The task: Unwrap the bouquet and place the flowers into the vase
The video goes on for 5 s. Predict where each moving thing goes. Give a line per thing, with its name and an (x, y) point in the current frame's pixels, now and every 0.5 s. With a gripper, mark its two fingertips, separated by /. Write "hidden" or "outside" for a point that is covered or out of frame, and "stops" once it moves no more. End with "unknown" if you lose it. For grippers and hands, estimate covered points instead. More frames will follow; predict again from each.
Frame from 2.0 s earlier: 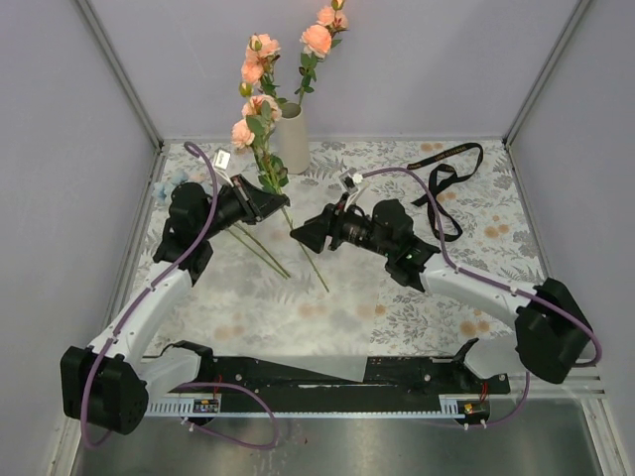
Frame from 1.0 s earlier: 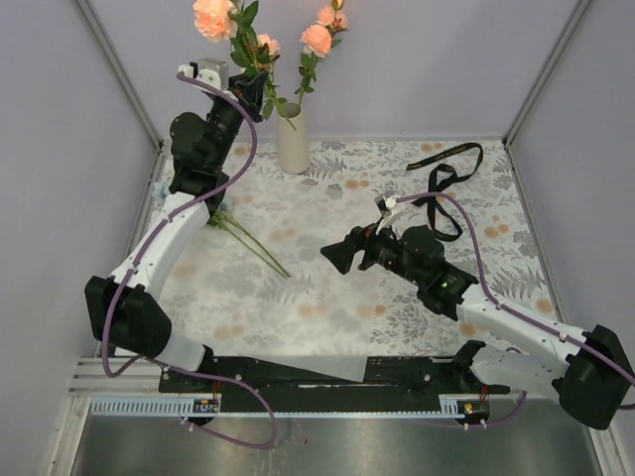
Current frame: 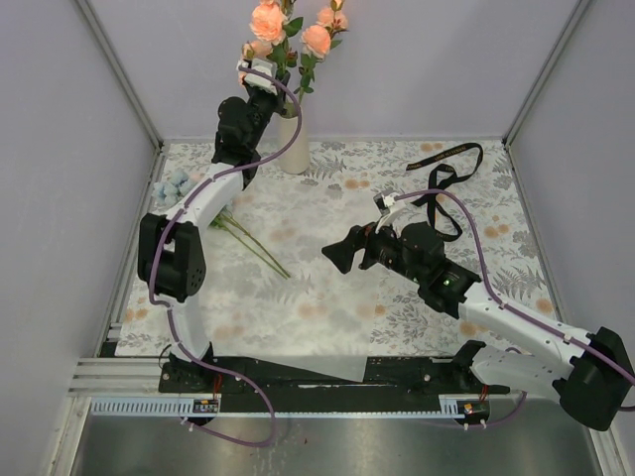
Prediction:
peach rose stem: (280, 54) (297, 77) (306, 82) (315, 87) (321, 91) stops
blue flower stem: (210, 209) (210, 209) (210, 209) (210, 209) (210, 209) (210, 209) (210, 209) (212, 208) (217, 204) (210, 190) (211, 187)
robot's left gripper: (285, 71)/(286, 71) (278, 99)/(303, 106) (263, 123)/(296, 127) (223, 209)/(259, 209) (201, 235)/(238, 232) (198, 236)/(236, 232) (208, 237)/(243, 231) (227, 251)/(257, 240) (211, 234)/(239, 219) (221, 222)/(244, 206) (225, 211)/(242, 201)
robot's right gripper: (323, 249)/(347, 236) (324, 252)/(349, 240) (322, 249)/(346, 240) (292, 242)/(310, 236) (270, 246)/(284, 242) (263, 250)/(272, 247) (264, 252)/(266, 251) (261, 253)/(262, 252) (260, 247)/(260, 247) (263, 243)/(263, 243) (269, 247)/(269, 247)

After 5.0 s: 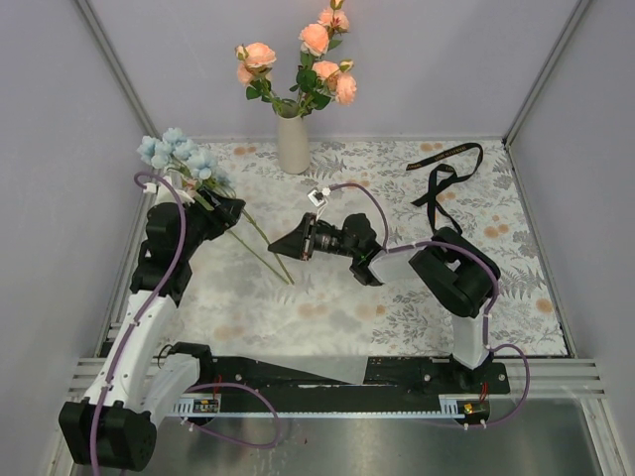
blue flower stem: (210, 187) (219, 185) (232, 164) (256, 97) (281, 47) (287, 31) (287, 32) (287, 34) (284, 37) (278, 75) (278, 75)
robot's left gripper: (225, 211)/(242, 201) (239, 204)/(244, 201) (248, 201)/(248, 201) (271, 147)/(271, 147) (283, 70)/(283, 70) (287, 39)/(287, 39) (286, 60)/(286, 60) (282, 37)/(282, 37) (285, 48)/(285, 49) (269, 96)/(296, 98) (241, 120)/(276, 118)
robot's right gripper: (269, 247)/(269, 247) (273, 253)/(274, 253) (279, 258)/(282, 254) (305, 248)/(322, 241) (328, 246)/(351, 239) (326, 234)/(353, 224) (325, 231)/(353, 222) (327, 230)/(355, 220) (330, 226)/(359, 217) (332, 228)/(361, 219) (329, 231)/(356, 224)

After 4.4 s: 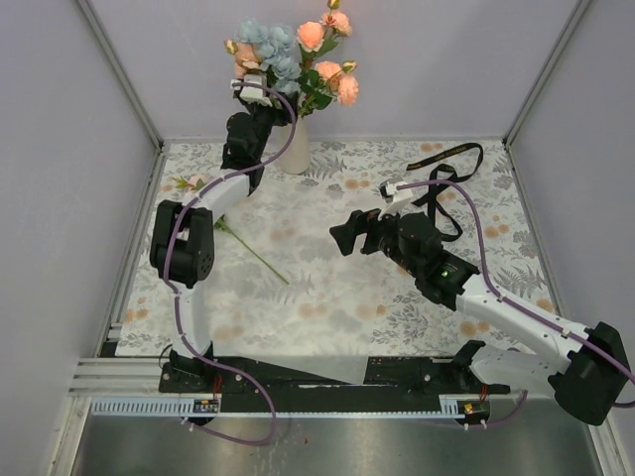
pale pink rose stem: (218, 220) (218, 220) (218, 220) (218, 220) (218, 220) (218, 220) (218, 220) (218, 220) (224, 218) (229, 213) (223, 209)
robot's left gripper: (270, 88)/(296, 91) (245, 114)/(280, 112) (215, 183)/(251, 179) (212, 233)/(247, 232) (196, 230)/(233, 228) (178, 233)/(216, 226) (173, 234)/(211, 225) (173, 235)/(211, 226) (173, 236)/(211, 226) (176, 238)/(211, 224) (200, 246)/(230, 228)
robot's right gripper: (332, 228)/(361, 219) (329, 230)/(357, 223) (323, 237)/(349, 233) (304, 250)/(322, 248) (297, 249)/(310, 247) (258, 250)/(271, 246) (256, 258)/(268, 253) (255, 259)/(265, 256) (259, 259)/(261, 258) (257, 259)/(257, 259) (247, 250)/(247, 250)

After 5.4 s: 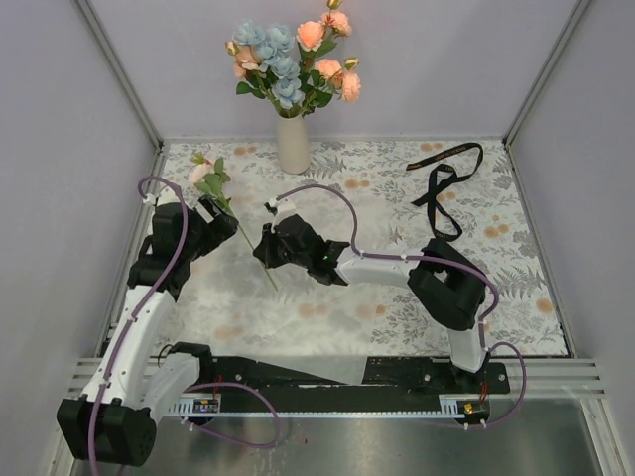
peach rose stem: (324, 88) (324, 88) (324, 88) (324, 88) (324, 88) (324, 88) (324, 88) (326, 84) (329, 71) (326, 72) (310, 95)
blue flower stem: (278, 75) (278, 75) (278, 75) (278, 75) (278, 75) (280, 75) (283, 75) (285, 70) (286, 60) (275, 54) (263, 68)
pale pink rose stem: (226, 206) (229, 200) (230, 194) (223, 127) (248, 68) (262, 58) (272, 57) (277, 61) stops
robot's left gripper: (211, 238)/(235, 220) (228, 225)/(244, 214) (248, 216)/(248, 215) (246, 166)/(247, 166) (265, 98)/(267, 99) (280, 74)/(282, 74) (281, 57)/(283, 58) (287, 67)/(288, 67) stops
robot's right gripper: (256, 252)/(256, 252) (263, 254)/(263, 254) (265, 259)/(268, 258) (283, 263)/(308, 250) (314, 259)/(342, 245) (316, 262)/(345, 246) (319, 257)/(349, 241) (321, 253)/(352, 238) stops

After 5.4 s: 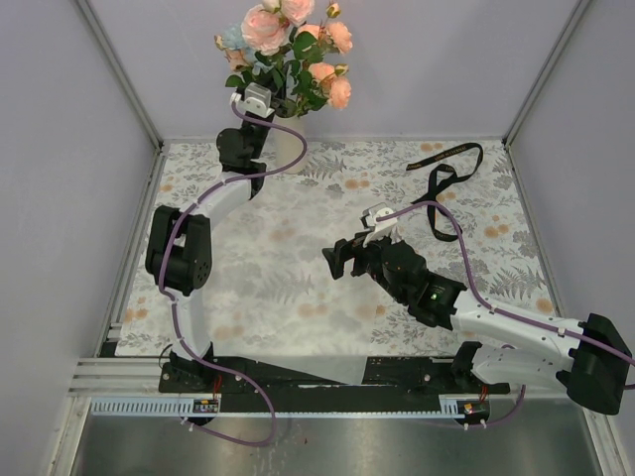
pale pink rose stem: (279, 56) (286, 57) (288, 71) (290, 85) (292, 100) (292, 100) (296, 97) stops
robot's left gripper: (283, 59)/(284, 60) (288, 65)/(289, 65) (291, 78)/(292, 78) (283, 110)/(305, 116) (271, 117)/(301, 126) (275, 113)/(304, 124) (283, 97)/(300, 102) (276, 117)/(298, 121) (245, 154)/(278, 158) (253, 220)/(280, 232) (247, 246)/(273, 261)
robot's right gripper: (324, 249)/(355, 234) (326, 248)/(357, 234) (328, 248)/(359, 234) (330, 247)/(361, 233) (339, 245)/(369, 231) (345, 251)/(375, 238) (345, 252)/(375, 239) (345, 254)/(374, 242) (341, 257)/(371, 245) (359, 247)/(392, 247) (373, 249)/(407, 251)

